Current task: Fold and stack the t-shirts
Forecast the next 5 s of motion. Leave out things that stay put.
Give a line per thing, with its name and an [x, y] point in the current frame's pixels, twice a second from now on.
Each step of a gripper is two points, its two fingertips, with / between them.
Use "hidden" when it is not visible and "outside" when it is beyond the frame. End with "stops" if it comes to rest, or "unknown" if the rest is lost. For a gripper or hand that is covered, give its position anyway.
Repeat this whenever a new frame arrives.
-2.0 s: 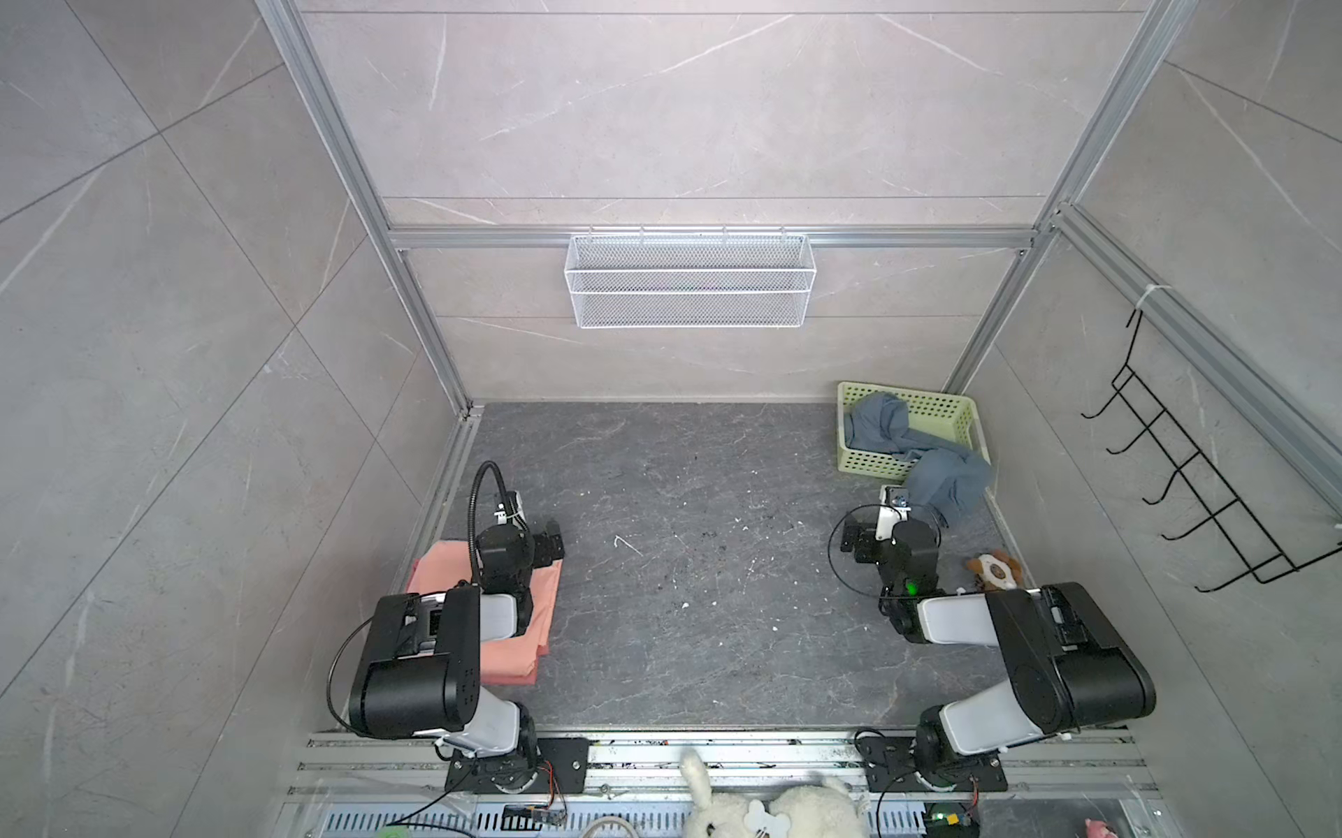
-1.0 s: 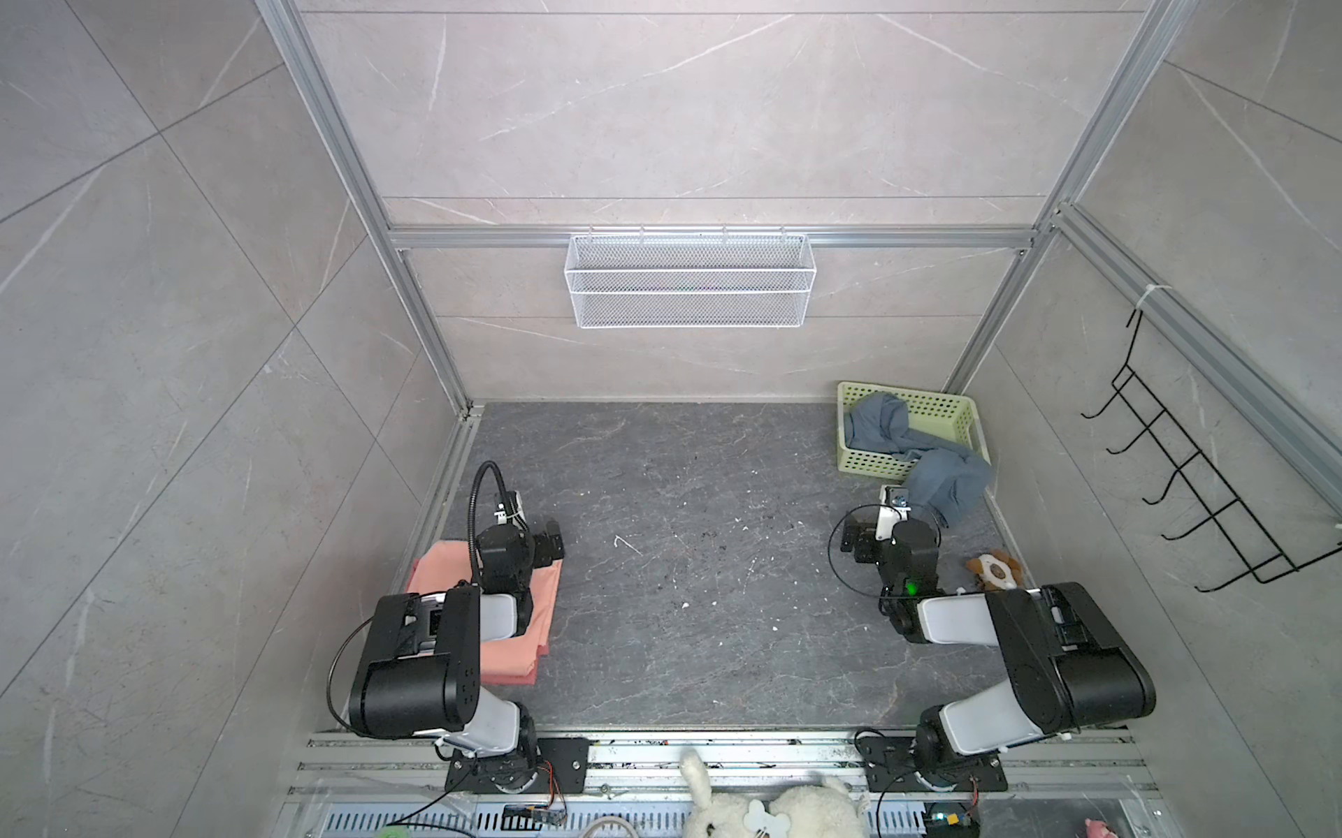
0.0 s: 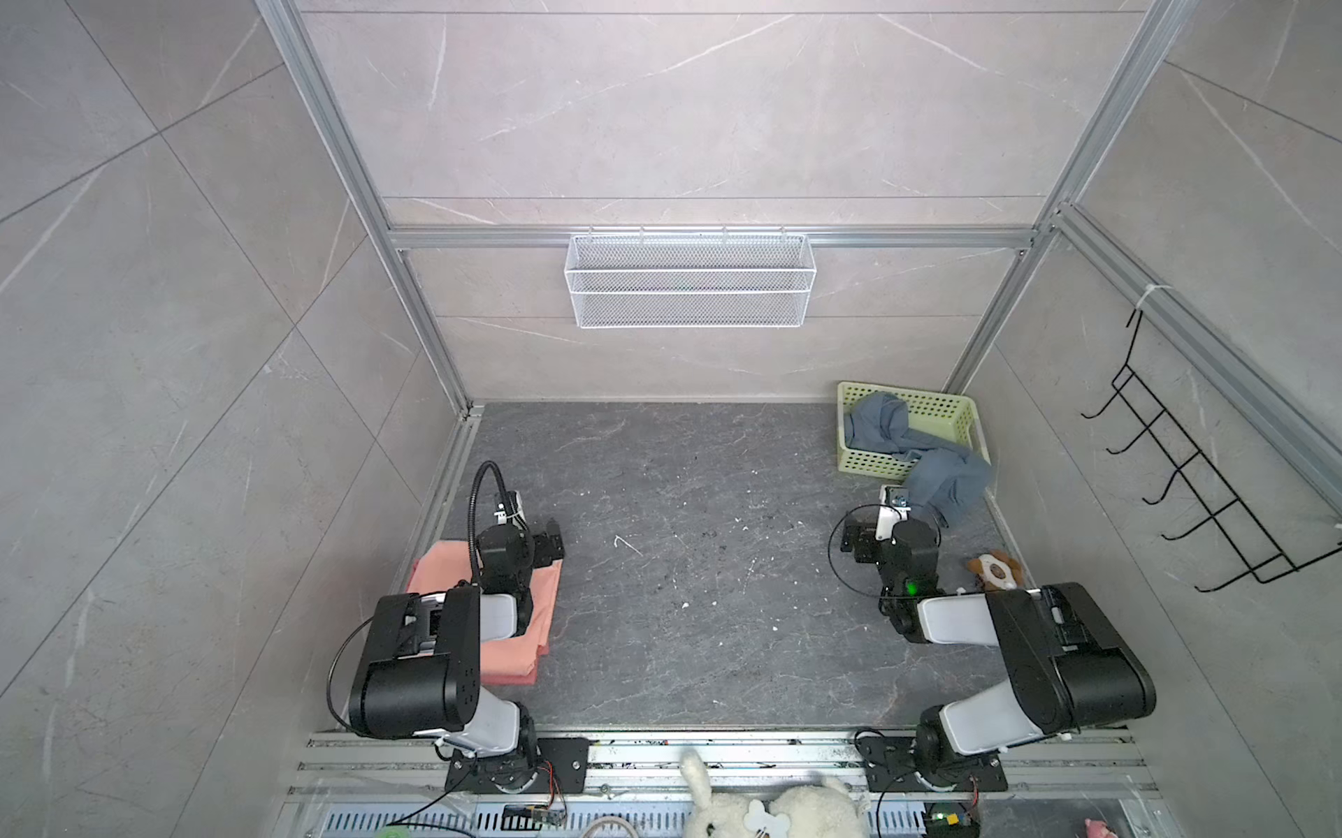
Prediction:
blue-grey t-shirt: [918, 455] [918, 455] [918, 455] [918, 455] [918, 455] [918, 455] [918, 455] [918, 455] [874, 444] [830, 434] [792, 436]
robot's left gripper: [503, 530]/[551, 522] [504, 531]/[553, 523] [525, 431]/[573, 417] [630, 451]/[667, 429] [646, 433]/[690, 418] [676, 459]/[725, 459] [724, 467]/[772, 474] [789, 478]/[835, 492] [785, 477]/[831, 493] [764, 450]/[812, 469] [639, 444]/[687, 444]
robot's right gripper: [847, 514]/[897, 516] [834, 456]/[881, 461] [753, 425]/[789, 433] [717, 434]/[749, 450] [826, 430]/[867, 457] [887, 471]/[931, 498] [891, 478]/[933, 502] [910, 487]/[912, 488] [942, 434]/[943, 435] [932, 308]/[933, 308] [732, 310]/[733, 310]

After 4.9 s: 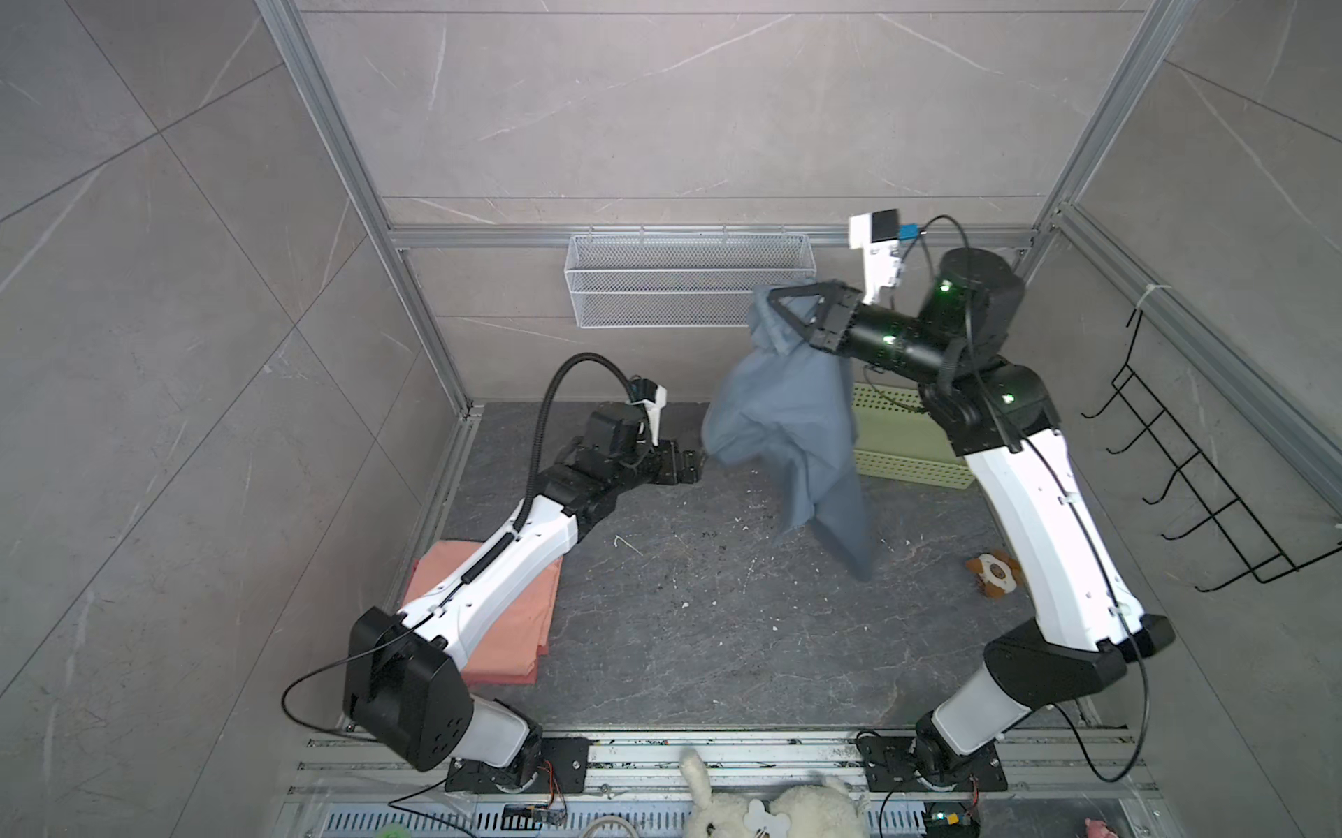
blue-grey t-shirt: [795, 425] [783, 477] [770, 528] [763, 559] [763, 559] [763, 559] [763, 559] [761, 555] [752, 531] [742, 508] [736, 481]
robot's left gripper: [665, 447]/[713, 450] [590, 440]/[643, 436] [588, 480]/[640, 474] [621, 510]/[660, 503] [627, 509]/[650, 500] [646, 504]/[646, 504] [645, 500]/[645, 500] [644, 495]/[644, 495] [643, 494]/[644, 494] [633, 473]/[633, 473] [565, 433]/[566, 433]
robot's right gripper: [773, 297]/[773, 297] [783, 346]/[783, 346] [822, 449]/[860, 469] [750, 518]/[783, 537] [745, 523]/[777, 544] [734, 519]/[761, 536] [674, 571]/[711, 575] [665, 612]/[700, 606] [688, 605]/[689, 604] [769, 495]/[769, 495] [940, 414]/[941, 414]

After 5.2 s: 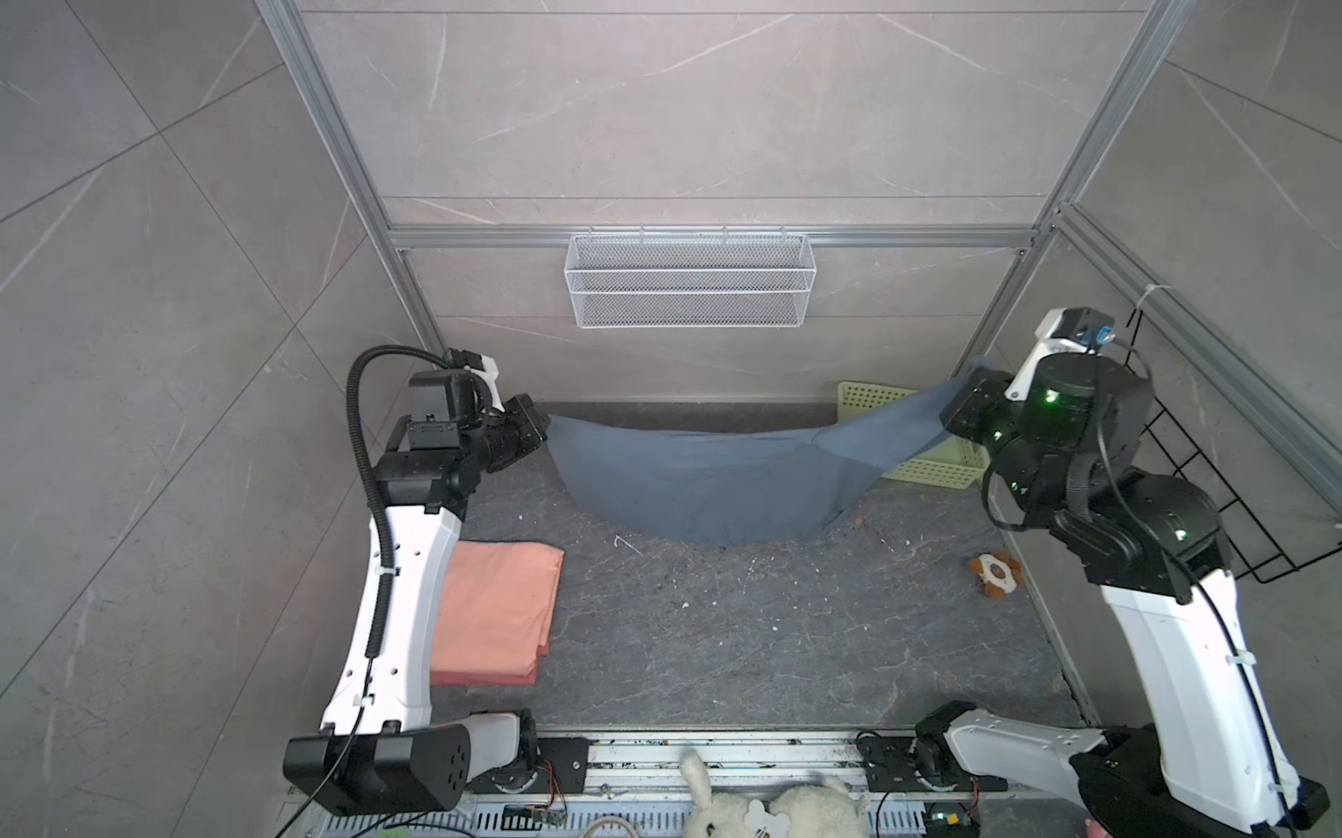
blue-grey t-shirt: [734, 469] [807, 455] [751, 455] [731, 474] [711, 493] [719, 513] [698, 526] [700, 528] [699, 527] [691, 522] [684, 517]
robot's left gripper: [548, 419]/[548, 419] [526, 372]/[526, 372] [531, 367]/[531, 367] [489, 315]/[489, 315] [664, 460]/[664, 460] [760, 539]/[768, 537] [663, 482]/[692, 470] [631, 501]/[659, 488] [628, 525]/[655, 511] [651, 556]/[680, 545] [697, 573]/[728, 568]
robot's right gripper: [974, 375]/[975, 376] [1025, 247]/[1026, 247] [890, 243]/[891, 243] [861, 204]/[862, 204] [861, 390]/[861, 390] [847, 426]/[847, 427] [872, 477]/[887, 485] [814, 506]/[835, 518] [752, 501]/[770, 512] [714, 468]/[729, 479] [648, 442]/[659, 453]

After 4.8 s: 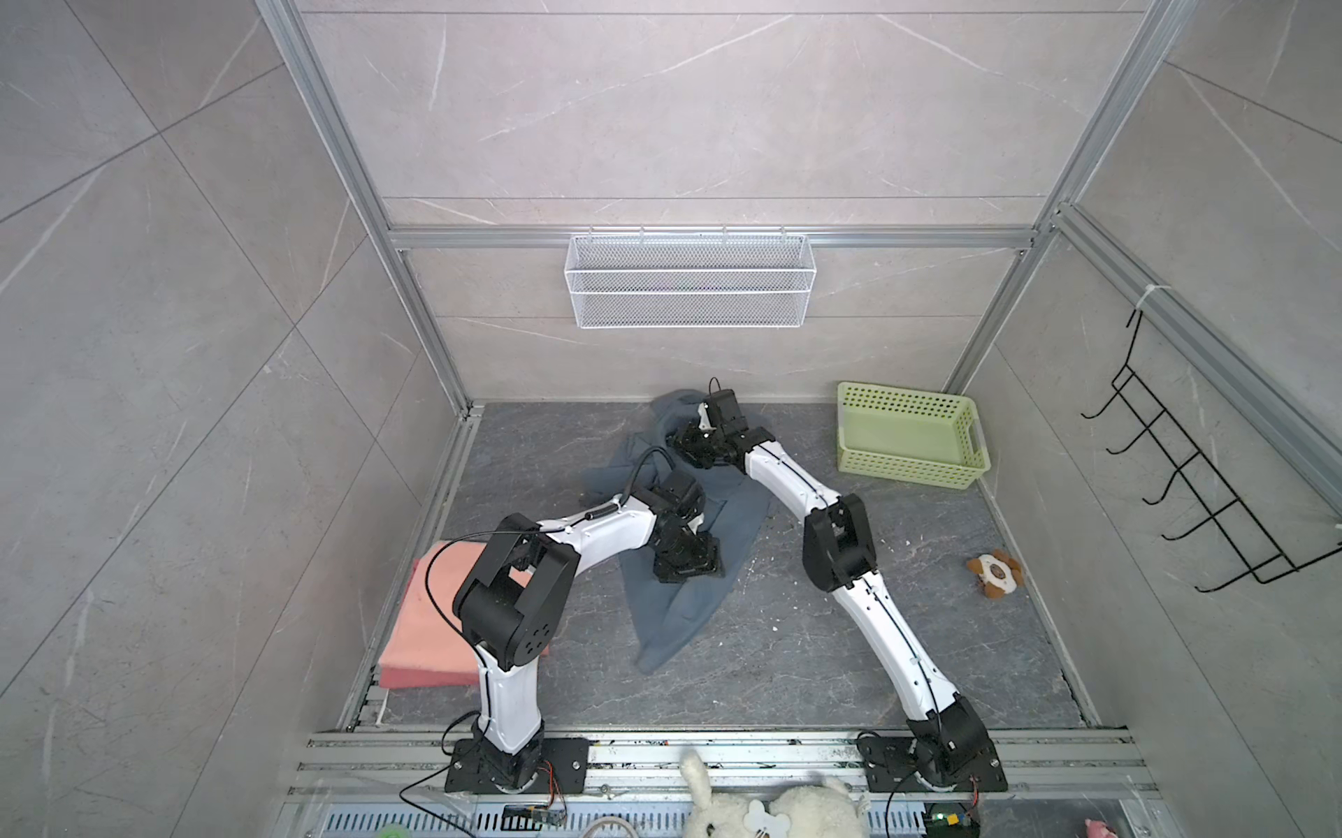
blue-grey t-shirt: [684, 517] [684, 515] [684, 515] [681, 515] [683, 502] [685, 489] [686, 490] [675, 496] [677, 499] [694, 497] [697, 497]
robot's left gripper: [691, 580]/[722, 574] [658, 532]/[687, 522] [581, 513]/[607, 498] [568, 517]/[590, 502] [582, 517]/[582, 517] [569, 517]/[569, 517] [618, 573]/[650, 557] [604, 526]/[633, 511] [621, 533]/[648, 518] [642, 545]/[670, 531] [589, 553]/[610, 541]
robot's right gripper: [664, 440]/[676, 450] [688, 416]/[704, 427] [728, 516]/[759, 531] [702, 541]/[731, 550] [723, 520]/[727, 521] [758, 455]/[760, 456] [770, 430]/[791, 436] [747, 474]/[772, 482] [728, 512]/[752, 521] [770, 499]/[793, 509] [784, 502]/[809, 514]

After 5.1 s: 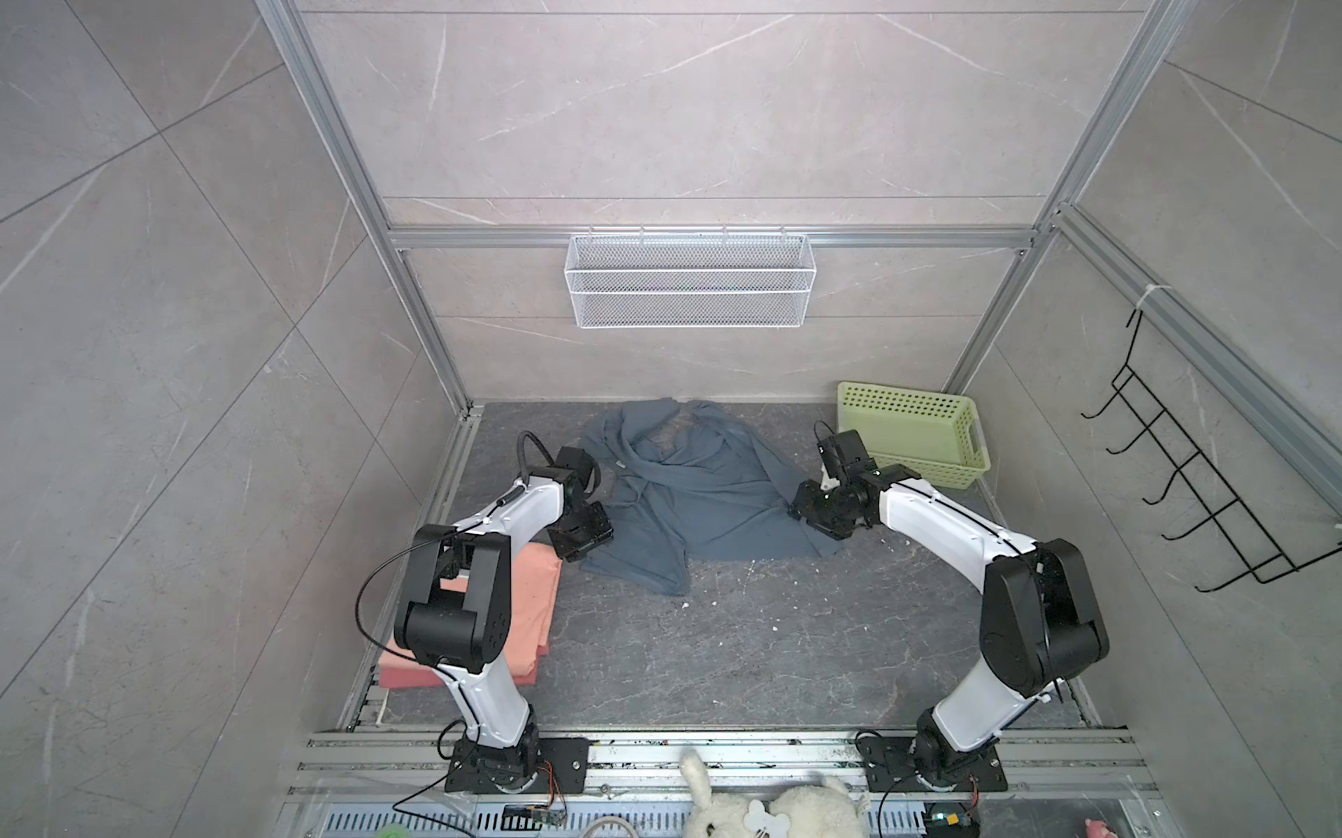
robot's left gripper: [588, 555]/[608, 544] [597, 556]/[598, 555] [592, 574]/[600, 568] [592, 555]/[626, 535] [598, 562]/[630, 543] [593, 583]/[626, 564] stops
robot's right gripper: [788, 511]/[813, 523] [802, 506]/[827, 518] [801, 514]/[827, 526] [804, 512]/[829, 525] [809, 540]/[835, 548] [803, 541]/[827, 540] [810, 548]/[818, 547] [812, 540]/[831, 539] [818, 543]/[835, 541] [826, 546]/[840, 544] [834, 542]/[847, 544]

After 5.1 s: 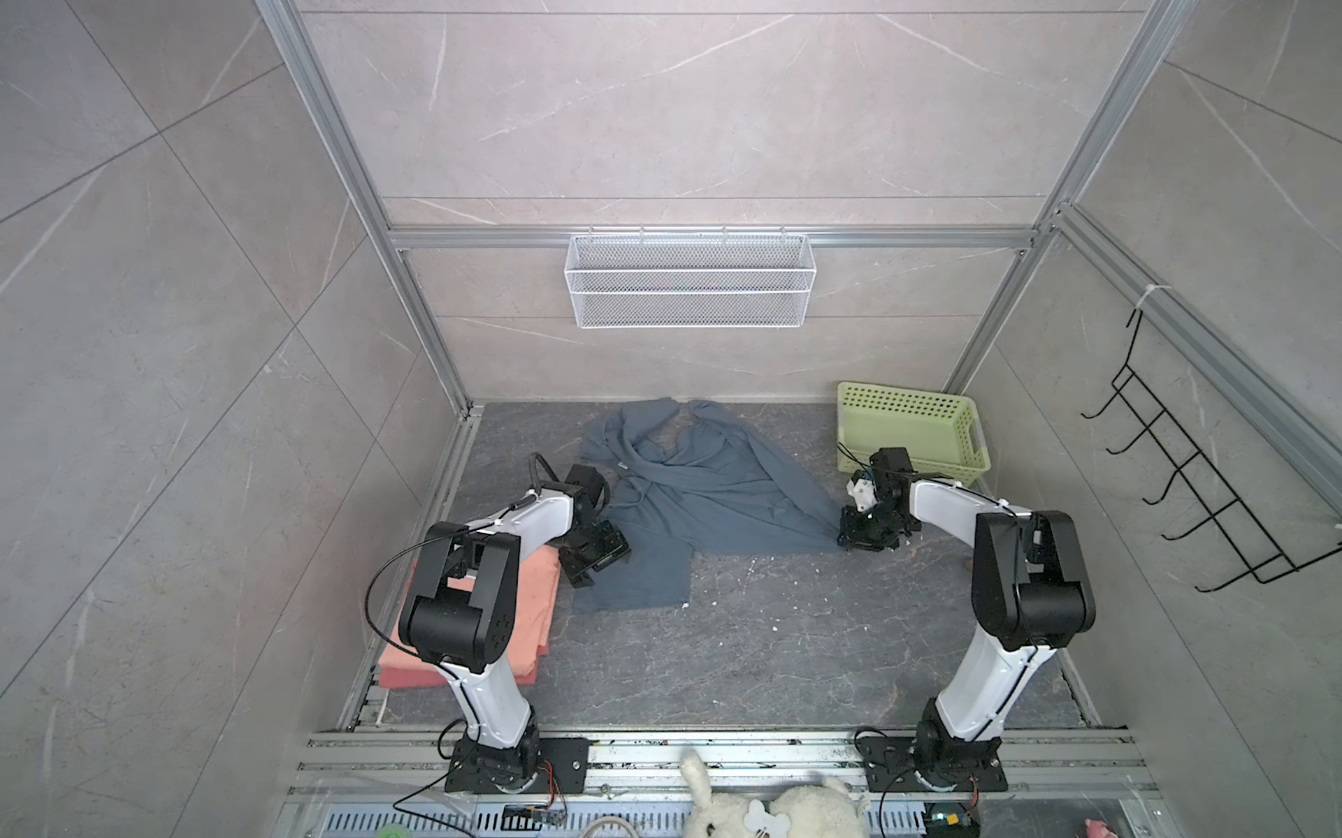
blue-grey t-shirt: [696, 505] [698, 505] [702, 505] [703, 505] [704, 505] [706, 495] [706, 451] [703, 396] [683, 446] [687, 363] [692, 293]
robot's left gripper: [593, 583]/[624, 563] [593, 583]/[623, 563] [585, 588]/[616, 567] [559, 624]/[590, 604] [572, 612]/[587, 600] [590, 594]/[590, 594] [501, 374]/[502, 374] [343, 272]/[344, 271] [329, 221]/[329, 221] [396, 191]/[397, 191] [365, 351]/[366, 351]
robot's right gripper: [837, 543]/[847, 545] [846, 544]/[847, 544] [875, 514]/[875, 514] [878, 524]/[878, 524] [877, 532]/[877, 532] [878, 531]/[878, 531] [916, 391]/[916, 391] [1042, 225]/[1042, 225] [1003, 217]/[1004, 217] [932, 206]/[932, 207] [899, 328]/[899, 328]

